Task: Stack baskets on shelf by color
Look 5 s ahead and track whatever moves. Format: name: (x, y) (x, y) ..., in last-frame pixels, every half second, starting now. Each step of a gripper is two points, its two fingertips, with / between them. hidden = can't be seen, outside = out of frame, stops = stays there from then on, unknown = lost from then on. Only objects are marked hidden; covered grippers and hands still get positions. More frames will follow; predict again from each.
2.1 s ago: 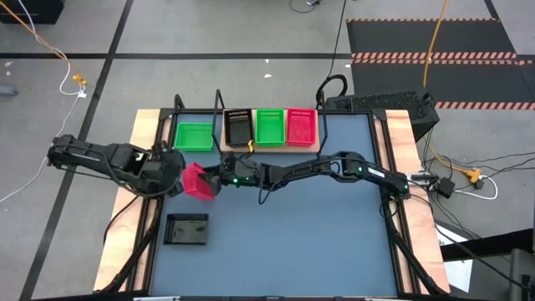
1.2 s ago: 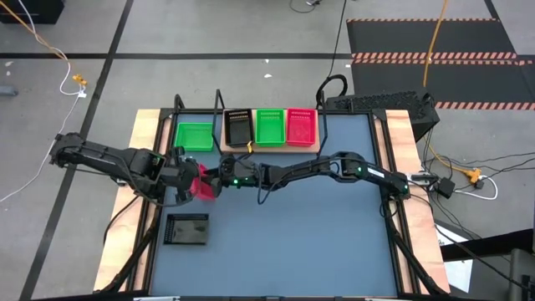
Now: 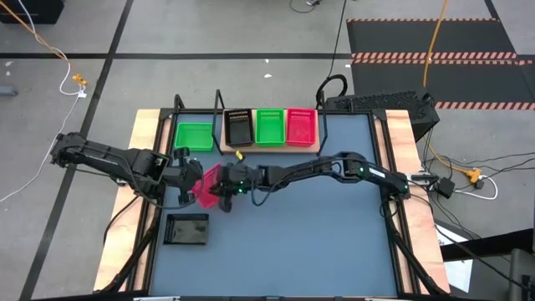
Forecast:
pink basket: (207, 186) (217, 181) (219, 179) (221, 179) (226, 184) (253, 162) (282, 133) (295, 120) (297, 122) stops
robot's right gripper: (206, 192)/(207, 189) (229, 177)/(227, 170) (205, 211)/(205, 203) (220, 208)/(221, 199) (232, 213)/(232, 212) (263, 197)/(263, 197) (298, 145)/(298, 145) (310, 136)/(310, 136) (307, 138)/(307, 137) (308, 139)/(308, 132) (312, 139)/(312, 133)

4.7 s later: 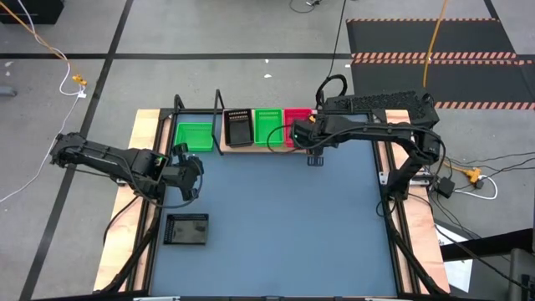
robot's left gripper: (202, 169)/(202, 170) (202, 169)/(202, 170) (195, 174)/(196, 175) (189, 177)/(189, 178) (189, 175)/(190, 176) (189, 179)/(189, 180) (189, 180)/(189, 180) (189, 182)/(189, 182) (190, 182)/(190, 183) (192, 177)/(192, 178) (194, 165)/(194, 166)
robot's right gripper: (310, 145)/(310, 137) (303, 137)/(304, 130) (263, 173)/(264, 165) (243, 235)/(240, 225) (213, 237)/(209, 228) (210, 225)/(205, 220) (210, 213)/(210, 205) (228, 194)/(232, 183) (258, 183)/(262, 172) (256, 187)/(259, 177) (245, 196)/(248, 184)

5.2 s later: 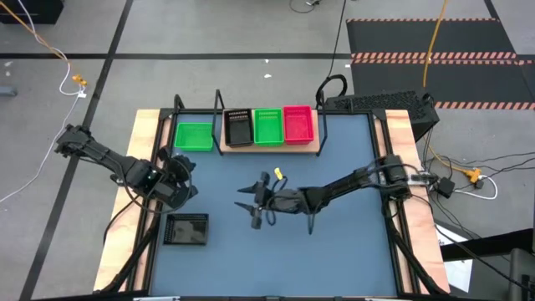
robot's left gripper: (195, 164)/(195, 165) (197, 172)/(199, 175) (196, 160)/(199, 166) (196, 152)/(200, 157) (196, 153)/(200, 158) (197, 159)/(200, 164) (203, 148)/(208, 153) (189, 132)/(195, 134) (176, 126)/(182, 126) (170, 126)/(176, 126) (167, 130)/(173, 130)
robot's right gripper: (235, 200)/(238, 189) (219, 215)/(219, 203) (207, 223)/(205, 214) (214, 230)/(209, 224) (211, 224)/(207, 219) (223, 209)/(219, 204) (248, 192)/(245, 184) (275, 170)/(275, 165) (291, 169)/(292, 164) (292, 171)/(293, 166) (291, 180)/(291, 175)

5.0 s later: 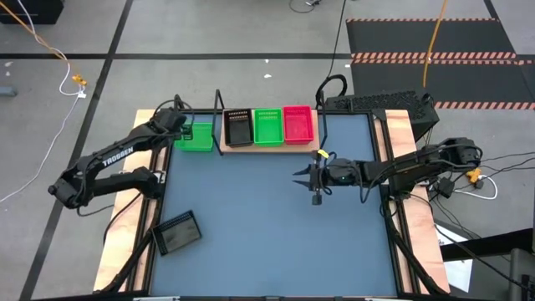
green basket: (194, 136) (201, 137) (201, 137) (199, 139) (199, 142) (198, 146) (199, 144) (200, 135) (201, 130) (199, 132) (195, 151)
black basket: (239, 127) (239, 127) (239, 127) (239, 127) (239, 127) (239, 127) (239, 127) (239, 127) (239, 127) (239, 127) (242, 139)
robot's left gripper: (167, 130)/(173, 130) (174, 137)/(180, 137) (176, 129)/(181, 130) (184, 135)/(189, 135) (185, 135)/(190, 136) (182, 136)/(188, 137) (181, 144)/(181, 144) (180, 131)/(180, 131) (182, 123)/(182, 123) (178, 121)/(178, 121) (178, 135)/(178, 135)
robot's right gripper: (291, 180)/(291, 175) (292, 180)/(292, 175) (292, 180)/(292, 175) (291, 180)/(291, 174) (291, 180)/(292, 174) (292, 180)/(291, 174) (291, 179)/(291, 174) (289, 179)/(289, 173) (288, 179)/(288, 173) (286, 189)/(286, 183) (269, 205)/(268, 199)

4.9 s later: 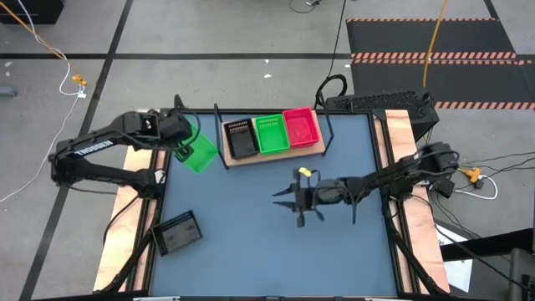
green basket: (196, 151) (191, 151) (191, 157) (220, 169) (249, 181) (260, 179) (268, 160) (272, 137) (272, 124) (270, 132) (271, 135)
robot's left gripper: (178, 134)/(178, 134) (171, 135)/(171, 135) (179, 139)/(179, 139) (217, 152)/(218, 152) (245, 161)/(245, 161) (249, 160)/(249, 160) (248, 152)/(250, 156) (231, 138)/(236, 146) (227, 146)/(229, 150) stops
robot's right gripper: (273, 201)/(273, 195) (262, 207)/(261, 200) (254, 194)/(254, 184) (258, 205)/(255, 194) (266, 210)/(261, 199) (269, 200)/(266, 194) (270, 194)/(269, 194) (271, 149)/(271, 149) (275, 141)/(275, 141) (271, 148)/(271, 147) (273, 148)/(272, 142)

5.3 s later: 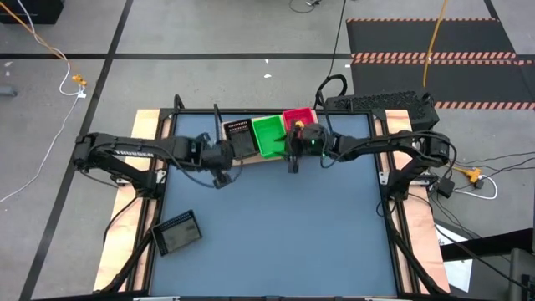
black basket: (176, 232) (176, 232) (176, 232) (176, 232) (176, 232) (176, 232) (176, 232) (177, 232) (178, 232) (185, 229) (205, 221)
black basket: (242, 139) (242, 139) (244, 135) (245, 130) stops
robot's left gripper: (223, 158)/(224, 159) (218, 155)/(219, 157) (213, 136)/(214, 137) (206, 129)/(207, 130) (195, 136)/(197, 137) (204, 196)/(205, 197) (181, 237)/(182, 238) (157, 246)/(161, 247) (152, 241)/(164, 243) (156, 238)/(162, 240) (194, 199)/(195, 199)
robot's right gripper: (271, 149)/(272, 139) (268, 189)/(267, 178) (270, 186)/(269, 175) (270, 187)/(270, 177) (270, 198)/(269, 187) (270, 203)/(269, 192) (274, 204)/(273, 193) (277, 205)/(275, 194) (276, 201)/(275, 189) stops

